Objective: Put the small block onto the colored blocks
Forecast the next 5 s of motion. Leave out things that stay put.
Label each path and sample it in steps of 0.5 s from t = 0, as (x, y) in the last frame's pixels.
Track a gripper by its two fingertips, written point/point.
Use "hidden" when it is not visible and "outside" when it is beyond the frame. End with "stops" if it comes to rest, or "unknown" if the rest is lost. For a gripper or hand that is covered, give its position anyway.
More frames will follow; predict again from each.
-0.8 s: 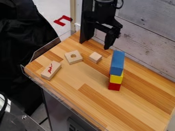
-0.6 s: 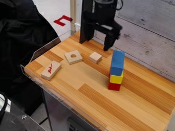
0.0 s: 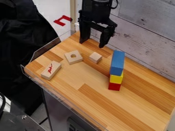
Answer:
small wooden block: (95, 57) (95, 57) (95, 57) (95, 57) (95, 57) (94, 57) (92, 47) (98, 36) (108, 34) (119, 35) (125, 44)
black robot gripper: (83, 39)/(101, 48) (83, 44)/(100, 53) (84, 51)/(100, 59) (84, 54)/(99, 62) (84, 58)/(99, 64) (85, 61)/(97, 66) (85, 54)/(96, 57) (89, 45)/(102, 48) (99, 43)/(113, 47) (109, 45)/(124, 49) (115, 52)/(130, 57)

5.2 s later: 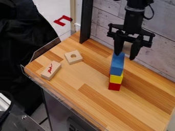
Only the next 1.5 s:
small wooden block: (127, 48) (125, 49) (121, 50) (117, 52)
black robot gripper: (117, 55)/(131, 60) (115, 56)/(129, 61) (111, 58)/(125, 62) (107, 59)/(121, 63)

